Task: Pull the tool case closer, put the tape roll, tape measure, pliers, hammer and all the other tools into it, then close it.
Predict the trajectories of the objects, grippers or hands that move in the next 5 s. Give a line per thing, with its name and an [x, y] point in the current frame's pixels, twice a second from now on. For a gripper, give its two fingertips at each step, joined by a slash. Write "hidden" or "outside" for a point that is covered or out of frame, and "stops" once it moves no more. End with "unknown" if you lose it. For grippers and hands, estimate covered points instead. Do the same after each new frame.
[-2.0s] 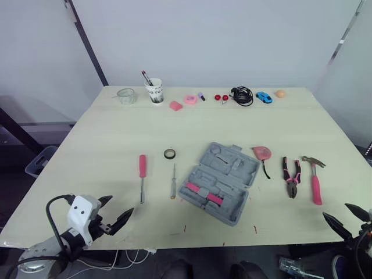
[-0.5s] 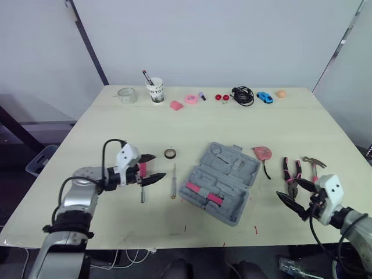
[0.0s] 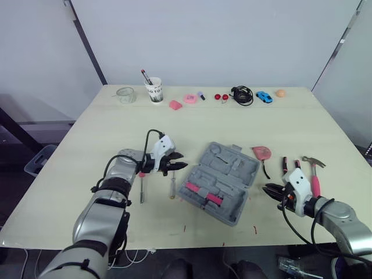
grey plastic tool case: [220, 183] [219, 183] [219, 183] [219, 183] [220, 186] [220, 193] [220, 200] [222, 209] [220, 215] [221, 218] [221, 219]
left gripper: [184, 156]/[188, 164] [189, 159]/[192, 164] [194, 162]/[195, 164] [197, 163]/[198, 165] [199, 168]/[201, 169] [197, 176]/[199, 178] [195, 187]/[196, 189] [194, 200]/[194, 201] [192, 205]/[191, 206] [190, 211]/[189, 213] [190, 212]/[189, 214]
right gripper: [262, 188]/[265, 185] [254, 188]/[256, 185] [246, 188]/[248, 186] [245, 188]/[246, 186] [247, 189]/[248, 188] [248, 195]/[249, 194] [248, 198]/[250, 197] [249, 204]/[250, 203] [248, 210]/[249, 208] [247, 212]/[248, 210] [247, 212]/[248, 211]

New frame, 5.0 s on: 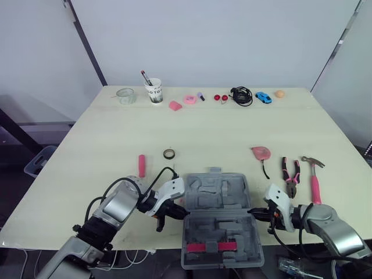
left gripper: [190, 212]/[189, 214] [190, 212]/[189, 214] [189, 212]/[189, 214] [179, 208]/[179, 211] [156, 190]/[156, 192] [124, 199]/[135, 205] [100, 207]/[121, 217] [119, 181]/[136, 197] [139, 162]/[150, 180] [151, 155]/[159, 171] [159, 153]/[163, 168]
right gripper: [247, 212]/[248, 211] [250, 214]/[251, 212] [253, 216]/[255, 214] [263, 207]/[264, 205] [283, 198]/[284, 196] [305, 211]/[317, 207] [318, 223]/[339, 214] [290, 202]/[307, 188] [269, 190]/[284, 173] [257, 184]/[271, 164] [250, 180]/[263, 159]

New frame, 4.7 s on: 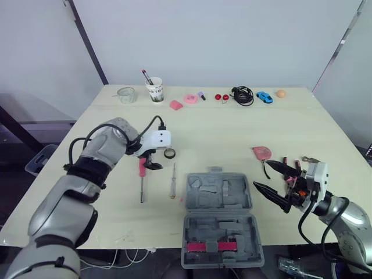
black tape roll: [170, 154] hidden hidden hidden hidden hidden [164, 169] [164, 169] [164, 170] [160, 165] [171, 168]
left gripper: [156, 152]/[163, 167] [162, 153]/[163, 169] [166, 153]/[164, 168] [169, 151]/[166, 163] [169, 152]/[165, 163] [166, 159]/[162, 169] [162, 165]/[159, 175] [163, 166]/[159, 178] [163, 166]/[160, 178] [161, 161]/[158, 171] [171, 164]/[169, 174]
right gripper: [253, 182]/[265, 160] [249, 179]/[261, 158] [246, 179]/[259, 158] [246, 183]/[259, 160] [246, 185]/[258, 161] [245, 186]/[257, 162] [244, 186]/[255, 163] [244, 186]/[256, 163] [244, 187]/[255, 164] [244, 191]/[254, 166] [245, 196]/[253, 169]

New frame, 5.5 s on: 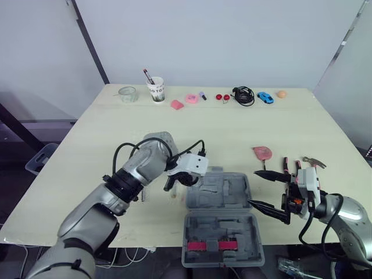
left gripper: [192, 175]/[190, 186] [193, 175]/[191, 186] [194, 175]/[193, 186] [195, 175]/[194, 187] [195, 175]/[193, 189] [195, 173]/[191, 190] [198, 170]/[196, 185] [203, 170]/[202, 179] [202, 172]/[203, 178] [203, 174]/[204, 178] [203, 178]/[203, 182]

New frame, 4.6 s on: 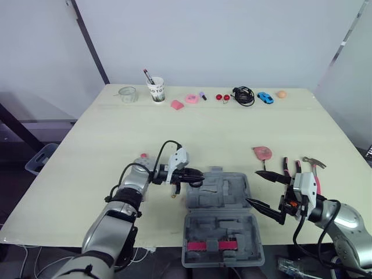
left gripper: [204, 174]/[205, 178] [202, 178]/[203, 183] [196, 164]/[198, 169] [151, 189]/[163, 196] [106, 213]/[127, 224] [109, 206]/[130, 217] [124, 199]/[144, 213] [151, 177]/[166, 198] [169, 164]/[181, 189] [179, 158]/[189, 185] [181, 156]/[191, 184]
right gripper: [245, 198]/[255, 172] [245, 198]/[255, 171] [260, 180]/[275, 162] [290, 198]/[310, 186] [321, 216]/[344, 211] [320, 213]/[344, 208] [299, 199]/[319, 188] [276, 176]/[296, 167] [261, 165]/[279, 156] [251, 164]/[268, 156] [252, 164]/[262, 160]

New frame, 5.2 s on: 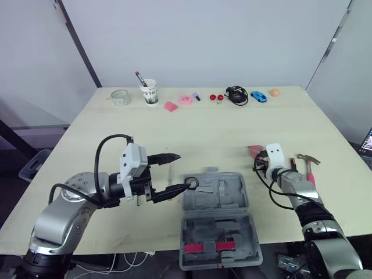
pink tape measure: [257, 152] [260, 167] [262, 189] [263, 200] [263, 200] [264, 201] [263, 200] [262, 198] [276, 198] [259, 179] [240, 183]
left gripper: [181, 156]/[191, 184] [187, 159]/[196, 188] [187, 161]/[194, 191] [189, 163]/[194, 194] [187, 165]/[190, 198] [185, 171]/[180, 207] [184, 171]/[179, 208] [183, 176]/[178, 212] [184, 175]/[180, 210] [183, 171]/[182, 206] [173, 169]/[176, 201]
right gripper: [256, 163]/[260, 161] [260, 177]/[263, 175] [263, 202]/[267, 199] [261, 217]/[270, 207] [261, 217]/[270, 197] [263, 212]/[262, 186] [263, 211]/[263, 187] [260, 209]/[259, 188] [273, 209]/[273, 187] [257, 190]/[257, 170] [241, 192]/[240, 174]

